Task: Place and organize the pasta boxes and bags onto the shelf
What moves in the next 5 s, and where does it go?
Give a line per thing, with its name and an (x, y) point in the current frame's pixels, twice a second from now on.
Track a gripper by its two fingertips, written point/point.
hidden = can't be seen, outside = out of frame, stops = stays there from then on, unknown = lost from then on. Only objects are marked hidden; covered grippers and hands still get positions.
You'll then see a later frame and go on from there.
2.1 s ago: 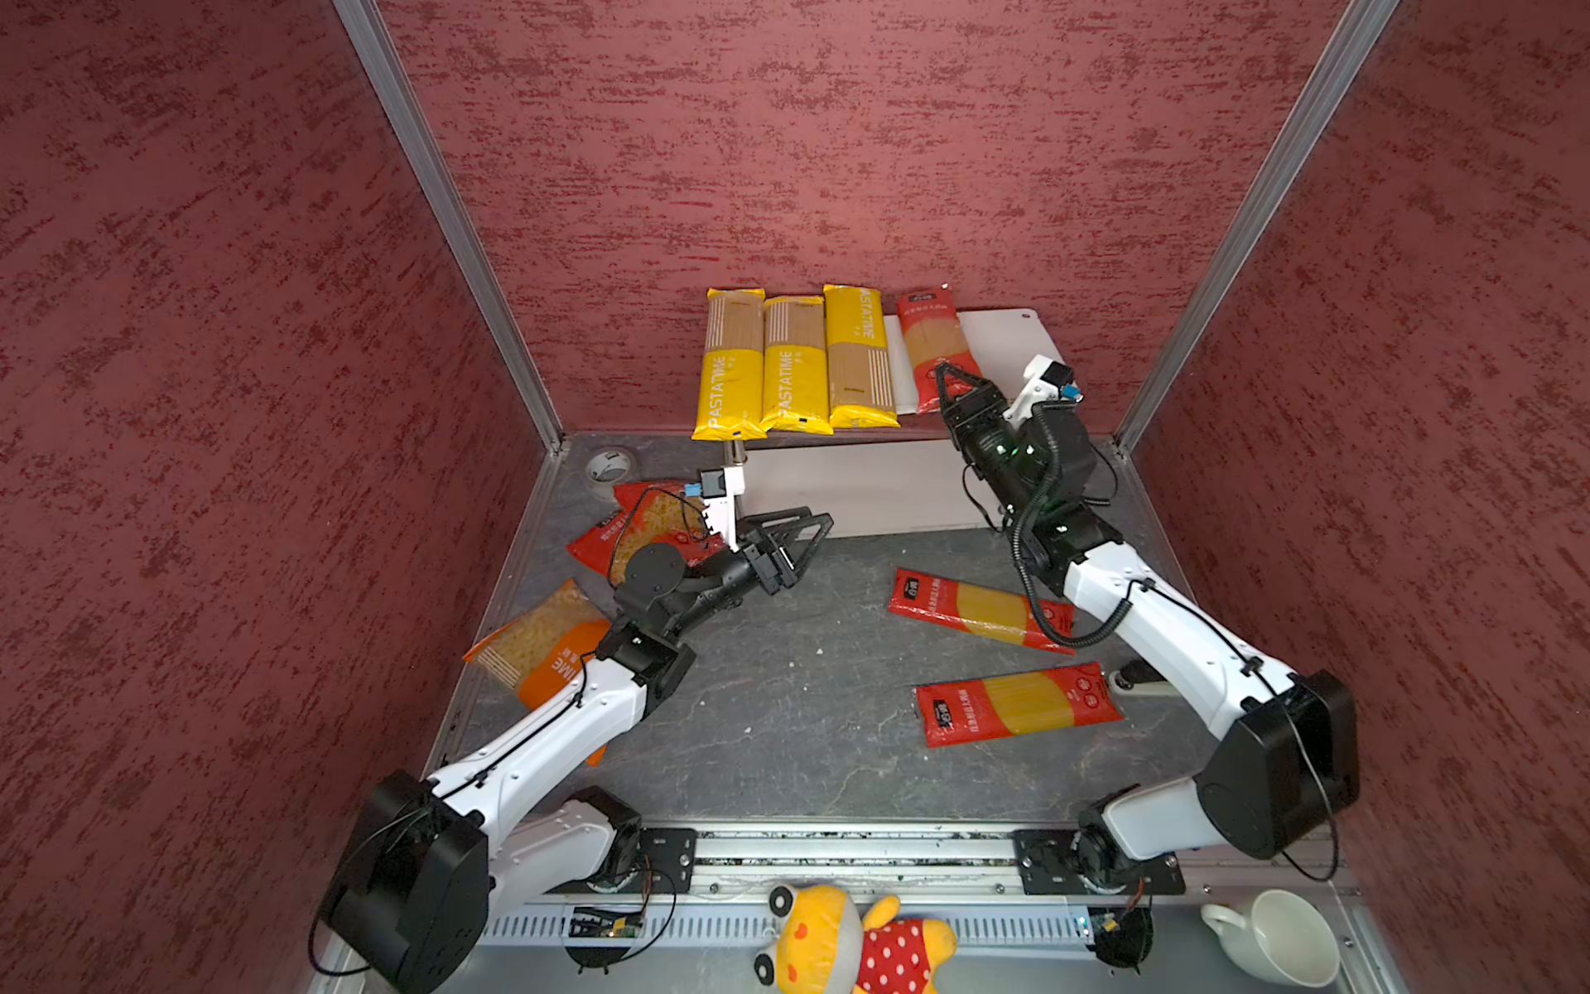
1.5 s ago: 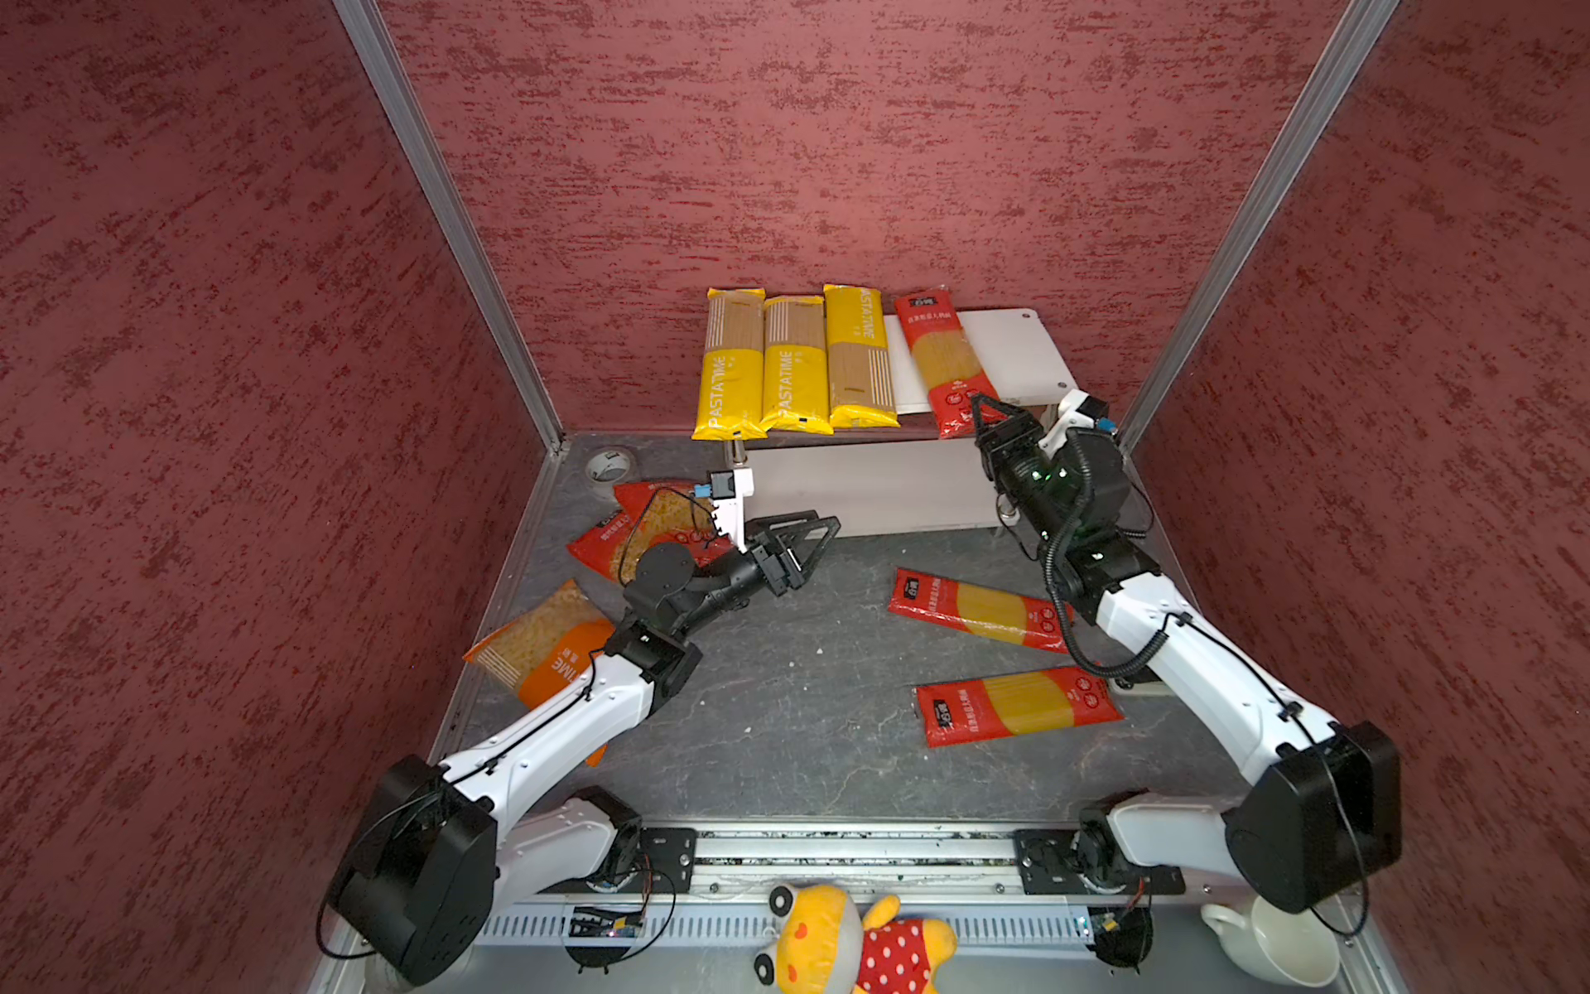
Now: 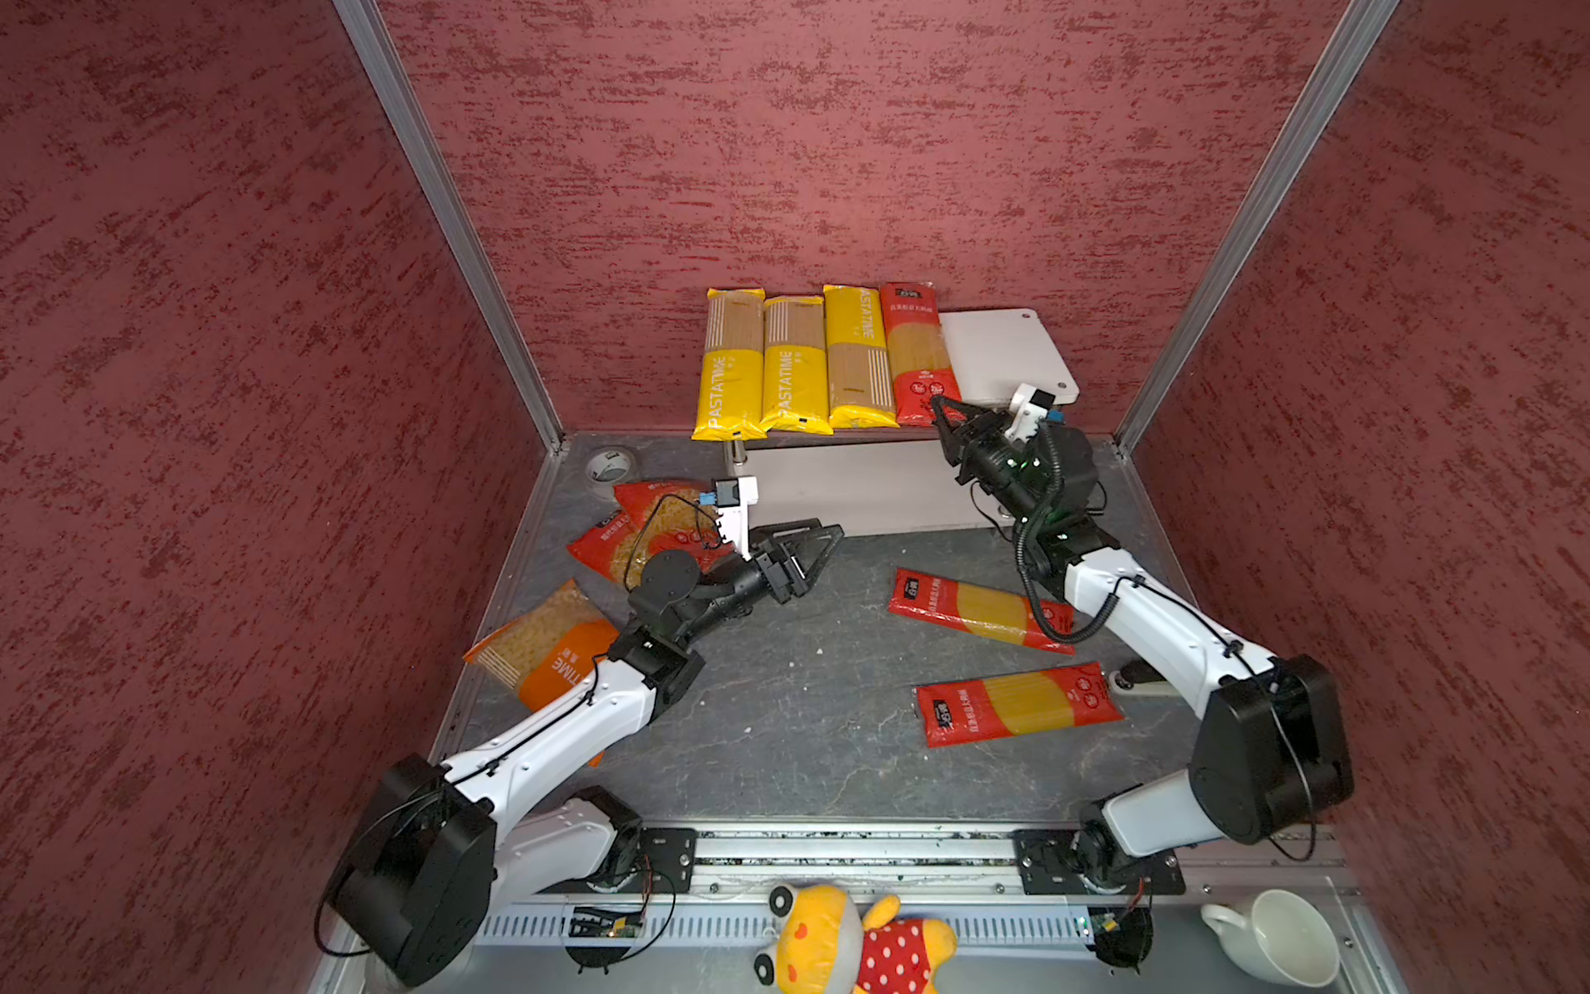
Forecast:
red spaghetti bag: (981, 609) (981, 609) (981, 609) (981, 609) (981, 609) (947, 608) (907, 605) (888, 606) (867, 609) stops
robot's left gripper: (820, 522)/(840, 530) (825, 531)/(845, 542) (868, 583)/(896, 601) (883, 630)/(917, 644) (853, 619)/(887, 624) (840, 615)/(873, 615) (824, 619)/(856, 611) (814, 638)/(844, 625) (799, 628)/(829, 613) (826, 624)/(852, 612) (841, 630)/(855, 623)
robot's right gripper: (933, 399)/(933, 403) (943, 413)/(941, 434) (957, 524)/(964, 543) (1005, 606)/(1030, 629) (1065, 602)/(1090, 630) (985, 627)/(1005, 643) (931, 599)/(954, 612) (920, 626)/(944, 640) (879, 628)/(903, 643) (887, 614)/(908, 634) (867, 610)/(878, 621)

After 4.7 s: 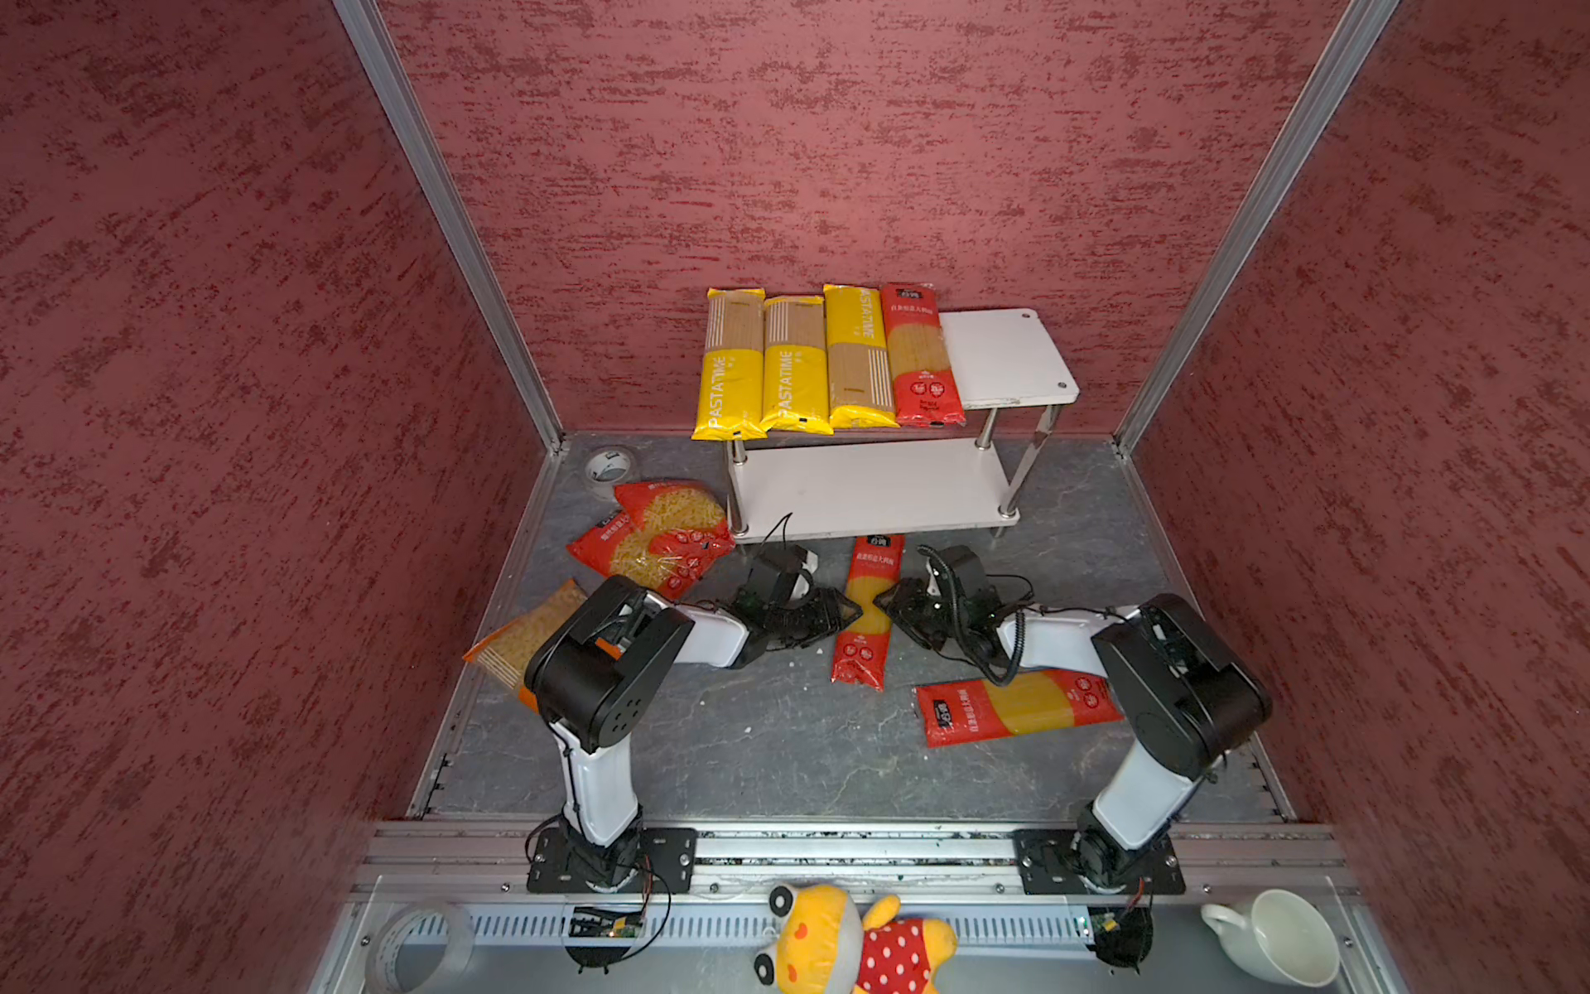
red spaghetti bag: (867, 611) (867, 624) (884, 620) (905, 611) (878, 582) (837, 571) (828, 568) (823, 564) (821, 553) (812, 505) (793, 449)
robot's left gripper: (839, 623)/(861, 613) (843, 646)/(857, 639) (842, 641)/(858, 631) (833, 607)/(852, 596) (827, 576)/(845, 570) (805, 563)/(818, 564) (810, 552)/(813, 557) (810, 542)/(814, 547) (818, 539)/(822, 543) (798, 471)/(800, 473) (766, 418)/(767, 418)
robot's right gripper: (875, 602)/(894, 620) (876, 627)/(881, 632) (889, 629)/(890, 631) (907, 610)/(908, 611) (889, 588)/(891, 588) (841, 588)/(842, 587) (837, 589)/(837, 588) (838, 580)/(838, 579) (844, 564)/(849, 557) (861, 560)/(869, 549) (854, 570)/(861, 560)

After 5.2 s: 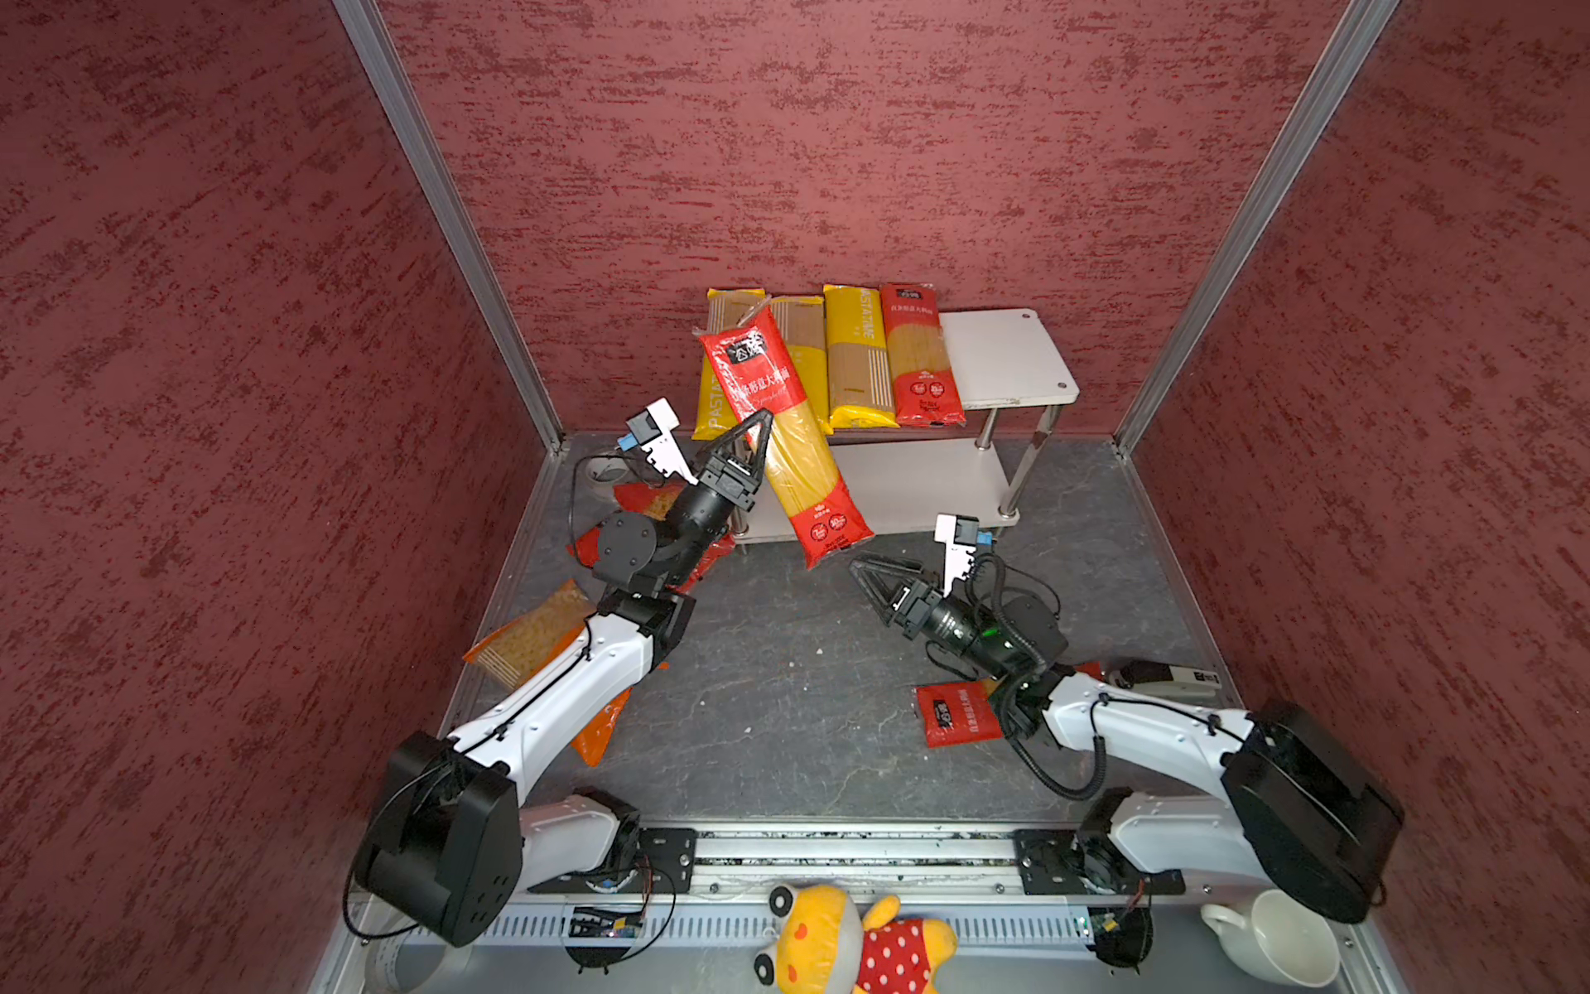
red spaghetti bag: (785, 432) (801, 435) (798, 421) (842, 357) (950, 316) (976, 334) (978, 345) stops
robot's left gripper: (764, 411)/(766, 412) (779, 413)/(780, 412) (770, 411)/(776, 408) (768, 414)/(780, 410) (776, 476)/(793, 471) (778, 520)/(799, 514) (777, 524)/(798, 518) (775, 537)/(797, 529) (780, 541)/(803, 534) (810, 565)/(839, 564) (822, 574)/(852, 575)
robot's right gripper: (851, 563)/(858, 556) (838, 525)/(841, 517) (844, 510)/(844, 508) (878, 430)/(880, 429) (1044, 351)/(1045, 357) (1002, 372)/(1002, 380) (989, 375)/(988, 386) (978, 382)/(977, 390) (978, 377)/(976, 402) (958, 460)/(966, 480) (984, 433)/(987, 458)

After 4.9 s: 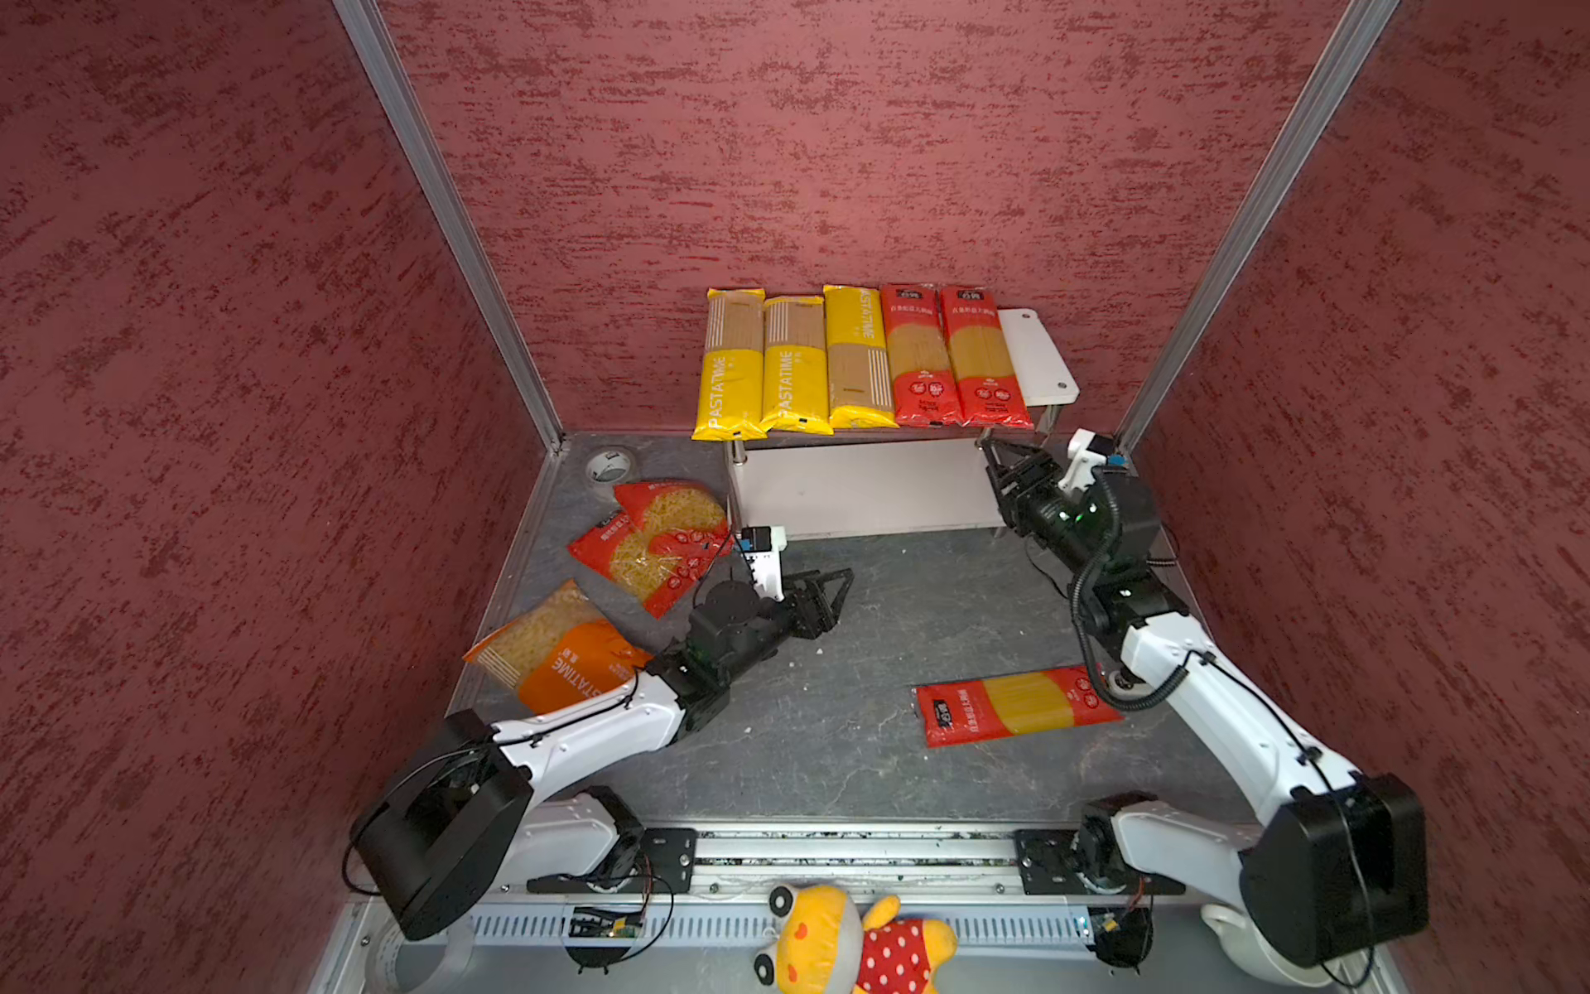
red spaghetti bag: (1016, 703) (1016, 703) (1016, 703) (1016, 703) (1016, 703) (1016, 703) (1016, 703) (1007, 677) (1006, 666) (1006, 663) (941, 662)
robot's left gripper: (821, 573)/(851, 574) (826, 577)/(855, 578) (824, 576)/(853, 577) (824, 576)/(854, 578) (841, 586)/(871, 591) (886, 617)/(915, 630) (887, 619)/(915, 630) (870, 609)/(898, 618) (868, 614)/(897, 622) (906, 650)/(935, 654) (889, 670)/(917, 662)
robot's right gripper: (986, 440)/(989, 464) (986, 393)/(986, 417) (984, 395)/(984, 406) (974, 383)/(973, 395) (985, 445)/(986, 468) (989, 611)/(1008, 637) (977, 716)/(1003, 743) (923, 674)/(944, 700) (912, 583)/(932, 604) (1042, 617)/(1069, 648) (969, 645)/(990, 670)

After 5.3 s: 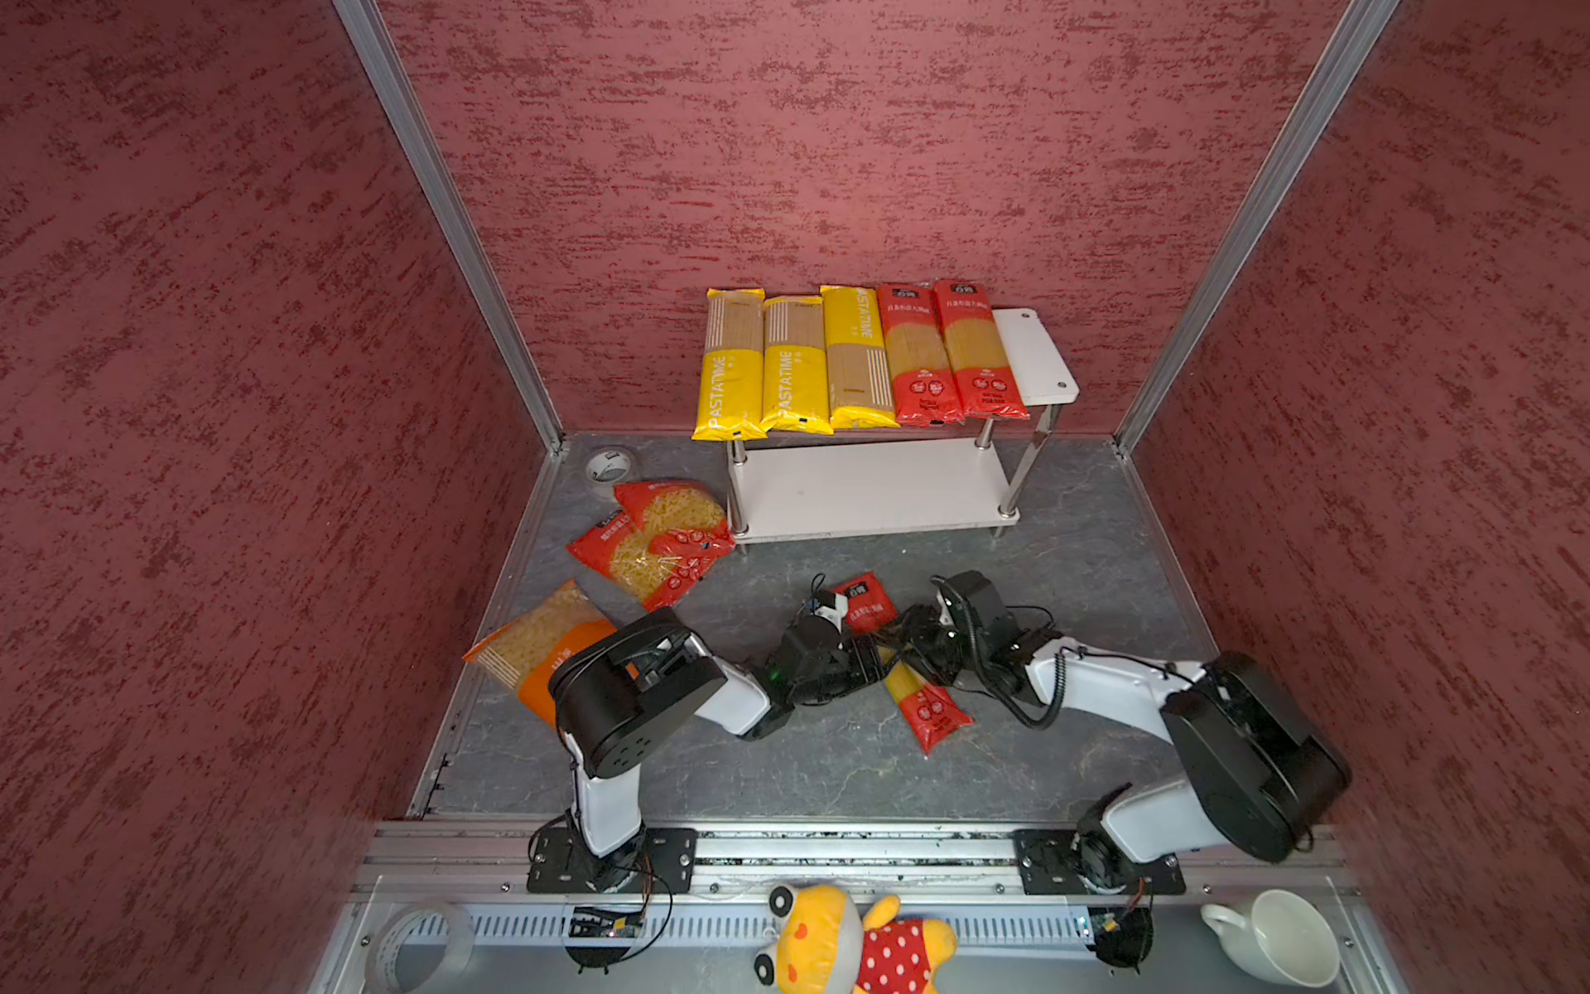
red spaghetti bag: (902, 661) (882, 659) (872, 657) (858, 655) (862, 651) (857, 619) (847, 584) (839, 547) (835, 497) (838, 468) (845, 451)
robot's left gripper: (874, 662)/(900, 650) (822, 635)/(849, 621) (845, 661)/(866, 649) (839, 656)/(852, 649) (805, 603)/(830, 594) (774, 561)/(793, 566) (823, 544)/(833, 555) (836, 530)/(838, 532) (830, 480)/(833, 481) (824, 442)/(828, 443) (831, 429)/(834, 430)
robot's right gripper: (879, 634)/(899, 657) (912, 605)/(931, 628) (874, 644)/(892, 656) (855, 652)/(860, 655) (862, 650)/(864, 650) (860, 608)/(862, 607) (851, 587)/(851, 586) (859, 575)/(861, 569) (890, 600)/(895, 589) (900, 585)/(903, 573) (891, 551)/(889, 540)

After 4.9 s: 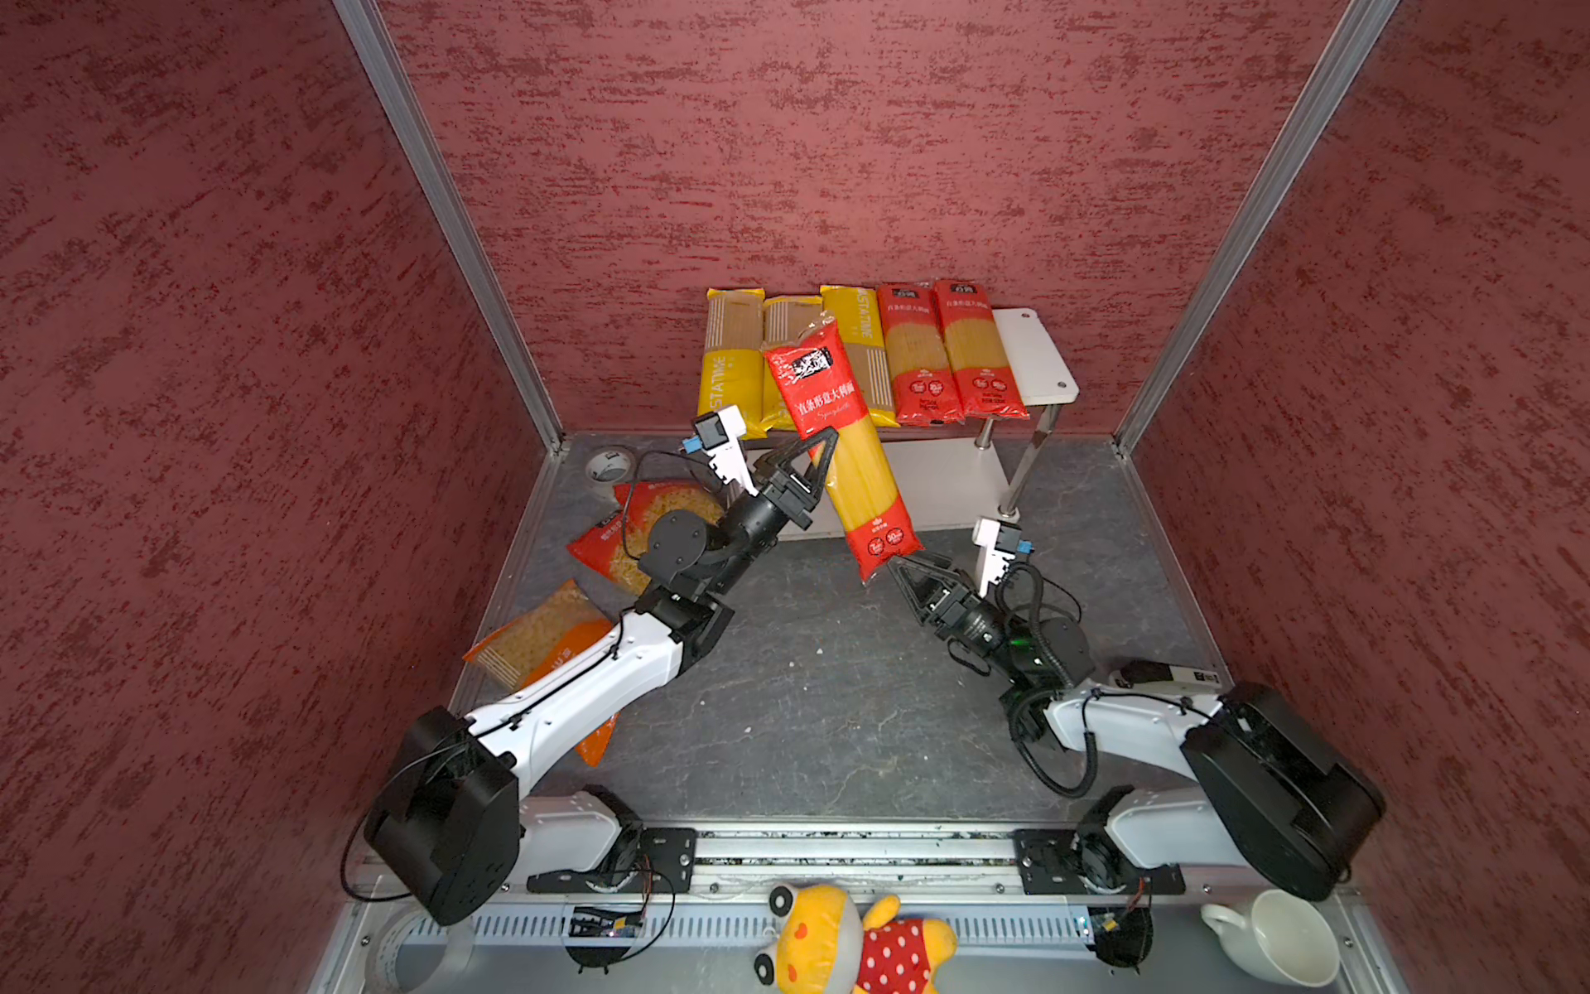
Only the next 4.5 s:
red spaghetti bag: (842, 450) (859, 443) (895, 385) (1000, 331) (1088, 320) (1031, 346) stops
robot's left gripper: (829, 429)/(833, 430) (832, 428)/(839, 430) (805, 416)/(823, 421) (805, 497)/(822, 499) (810, 529)/(828, 529) (810, 531)/(828, 530) (812, 532)/(831, 531) (811, 535)/(830, 534) (808, 542)/(827, 542) (811, 548)/(832, 547)
robot's right gripper: (891, 557)/(890, 546) (889, 525)/(887, 520) (888, 488)/(886, 485) (1022, 384)/(1021, 387) (1100, 347)/(1098, 356) (1057, 370)/(1054, 380) (1046, 371)/(1042, 388) (1044, 396)/(1037, 422) (1042, 405)/(1037, 425) (1042, 410)/(1042, 417)

